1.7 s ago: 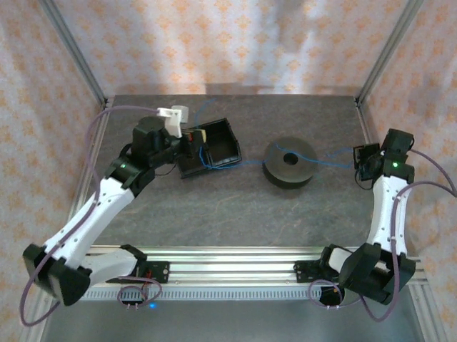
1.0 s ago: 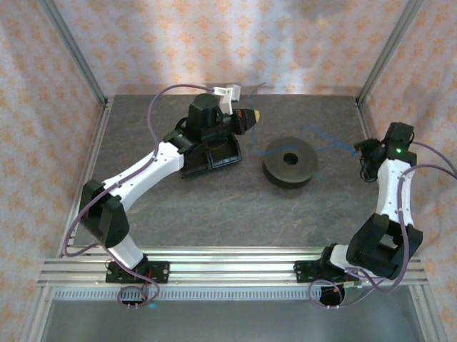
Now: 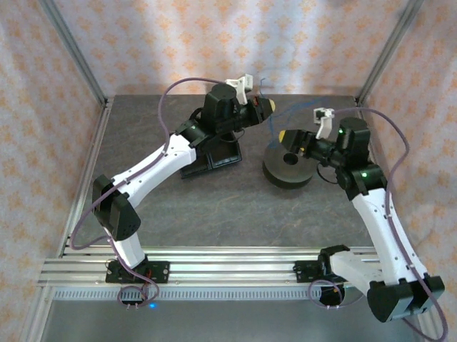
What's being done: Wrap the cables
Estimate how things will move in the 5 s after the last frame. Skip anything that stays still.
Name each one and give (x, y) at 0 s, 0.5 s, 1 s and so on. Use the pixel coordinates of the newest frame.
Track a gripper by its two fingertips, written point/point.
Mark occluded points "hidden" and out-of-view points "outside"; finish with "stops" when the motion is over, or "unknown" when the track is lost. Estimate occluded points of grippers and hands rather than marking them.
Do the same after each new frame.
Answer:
blue cable: (280, 115) (275, 126) (316, 125) (349, 122) (355, 126) (352, 121) (364, 133) (368, 137) (367, 138) (365, 138) (356, 139)
black two-compartment bin: (206, 148) (206, 148) (206, 148) (206, 148) (204, 147) (180, 144) (174, 143) stops
dark grey cable spool: (290, 162) (290, 162) (290, 162) (290, 162) (290, 162) (290, 162) (290, 162) (291, 162) (284, 157) (264, 145) (236, 155)
robot's left gripper: (272, 104)/(273, 104) (276, 106)/(277, 106) (256, 111)/(278, 106) (237, 136)/(263, 134) (216, 153)/(239, 149) (187, 152)/(209, 145) (224, 147)/(245, 141) (260, 164)/(271, 155) (280, 151)/(280, 151) (266, 137)/(266, 137) (244, 142)/(244, 142)
robot's right gripper: (281, 134)/(292, 136) (270, 138)/(270, 138) (298, 130)/(298, 130) (331, 131)/(331, 131) (332, 132)/(332, 132) (332, 132)/(332, 132) (335, 137)/(335, 137) (338, 140)/(338, 140) (337, 142)/(337, 142) (336, 142)/(336, 142) (331, 144)/(331, 144)

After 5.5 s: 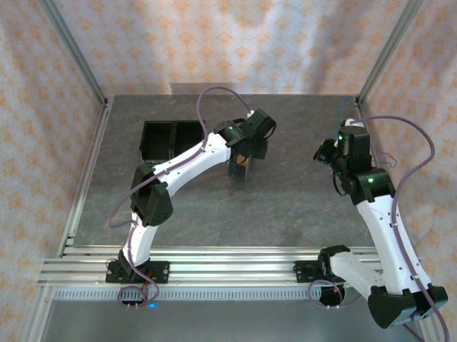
blue cable: (350, 147) (338, 145) (330, 143) (322, 141) (304, 140) (288, 140) (284, 139) (287, 136) stops
dark grey cable spool: (241, 160) (246, 153) (253, 147) stops
robot's left gripper: (250, 146)/(260, 148) (244, 144)/(265, 149) (226, 121)/(251, 122) (239, 136)/(259, 137) (233, 130)/(256, 130) (227, 119)/(248, 112) (235, 125)/(255, 122) (239, 132)/(258, 133) (240, 131)/(255, 132) (238, 134)/(251, 135) (239, 139)/(249, 141)
robot's right gripper: (327, 144)/(327, 144) (318, 148)/(318, 148) (308, 144)/(308, 144) (305, 145)/(305, 145) (288, 153)/(288, 153) (274, 166)/(274, 166) (271, 167)/(271, 167) (273, 170)/(273, 170) (274, 172)/(274, 172) stops

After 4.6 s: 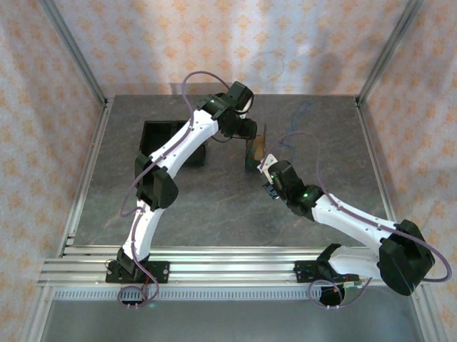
blue cable: (290, 138) (288, 139) (286, 139) (280, 139) (273, 138) (269, 139) (270, 142) (267, 144) (260, 145) (255, 145) (255, 145)
dark grey cable spool: (256, 148) (255, 149) (255, 150) (249, 138) (243, 125) (240, 115) (246, 113) (249, 112) (252, 111) (252, 109) (258, 108)
robot's left gripper: (238, 134)/(251, 135) (239, 139)/(248, 141) (244, 141)/(245, 141) (234, 130)/(235, 130) (217, 113)/(217, 113) (222, 112)/(222, 112) (228, 109)/(228, 109) (231, 110)/(231, 110) (232, 110)/(233, 110) (232, 108)/(232, 107) (238, 108)/(238, 108)
robot's right gripper: (274, 174)/(274, 174) (274, 174)/(274, 174) (271, 174)/(271, 174) (264, 171)/(281, 162) (277, 138)/(295, 141) (282, 138)/(290, 147) (286, 140)/(293, 142) (280, 136)/(289, 135) (277, 142)/(287, 140) (267, 146)/(274, 148) (265, 137)/(271, 140)

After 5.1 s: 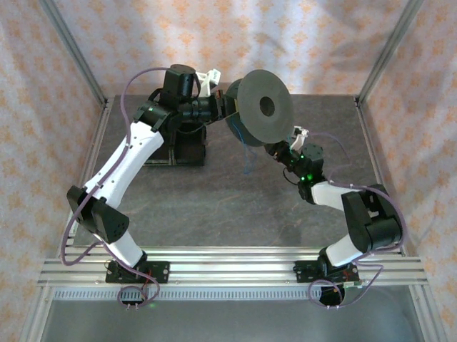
blue cable: (255, 145) (256, 145) (257, 147) (273, 153) (288, 153) (295, 143) (296, 132) (289, 110) (275, 89) (260, 83) (258, 94)
dark grey cable spool: (259, 108) (262, 108) (262, 108) (252, 120) (244, 137) (250, 159) (250, 176) (244, 169) (244, 151) (239, 137) (233, 128)
robot's left gripper: (238, 107)/(238, 107) (241, 107)/(242, 106) (241, 107)/(242, 106) (230, 117)/(231, 117) (228, 130)/(229, 130) (234, 148)/(234, 148) (236, 166)/(237, 166) (233, 162)/(233, 163) (240, 138)/(240, 138) (224, 127)/(225, 127) (216, 124)/(217, 124)
robot's right gripper: (265, 137)/(270, 140) (262, 130)/(267, 132) (263, 127)/(263, 127) (293, 121)/(293, 121) (312, 112)/(312, 112) (316, 104)/(316, 104) (319, 83)/(319, 83) (316, 64)/(316, 64) (303, 36)/(303, 36) (288, 41)/(288, 41) (280, 68)/(280, 69)

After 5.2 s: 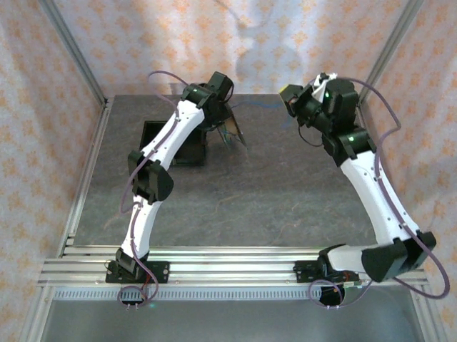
blue cable: (263, 107) (274, 138) (276, 140) (275, 135) (272, 128) (272, 115) (274, 106) (273, 123) (272, 131) stops
dark grey cable spool: (229, 126) (230, 113) (230, 102) (230, 99) (235, 107) (247, 124) (254, 144) (249, 149) (245, 156) (241, 165) (242, 161)
robot's left gripper: (214, 123)/(215, 122) (216, 114)/(217, 113) (213, 103)/(213, 102) (213, 98)/(213, 98) (216, 106)/(216, 106) (229, 121)/(230, 121) (239, 136)/(240, 136) (238, 140)/(239, 140) (229, 139)/(230, 139) (232, 153)/(232, 153) (232, 154)/(232, 155)
robot's right gripper: (281, 91)/(281, 91) (282, 134)/(282, 134) (286, 154)/(286, 154) (286, 153)/(286, 154) (290, 147)/(291, 147) (286, 135)/(286, 135) (282, 126)/(282, 126) (285, 123)/(286, 126) (284, 126)/(289, 134) (291, 133)/(293, 136) (295, 113)/(295, 113)

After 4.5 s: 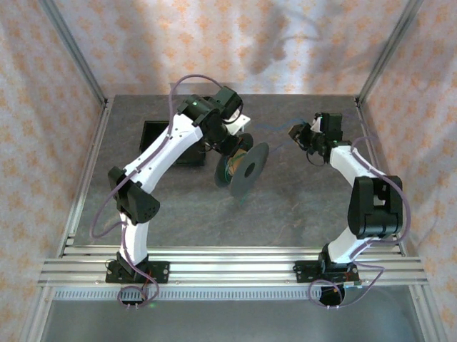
blue cable: (271, 136) (269, 133) (267, 130) (256, 141) (242, 149) (215, 130) (200, 55) (214, 61) (223, 120) stops
dark grey cable spool: (241, 165) (242, 161) (242, 157) (234, 139) (227, 121) (219, 105) (211, 95) (209, 92) (217, 97) (213, 90) (211, 89)
robot's left gripper: (232, 152)/(232, 153) (232, 154)/(232, 155) (233, 146)/(234, 146) (223, 130)/(224, 130) (214, 116)/(214, 116) (208, 107)/(209, 107) (195, 94)/(196, 94) (194, 93)/(194, 93) (201, 103)/(201, 103) (198, 98)/(199, 98) (196, 97)/(197, 97)
robot's right gripper: (290, 133)/(293, 136) (295, 113)/(295, 113) (283, 103)/(283, 103) (248, 113)/(248, 113) (231, 135)/(231, 135) (228, 139)/(229, 138) (219, 153)/(228, 145) (240, 149)/(252, 145) (264, 96)/(272, 104) (245, 120)/(248, 126) (220, 141)/(226, 141)

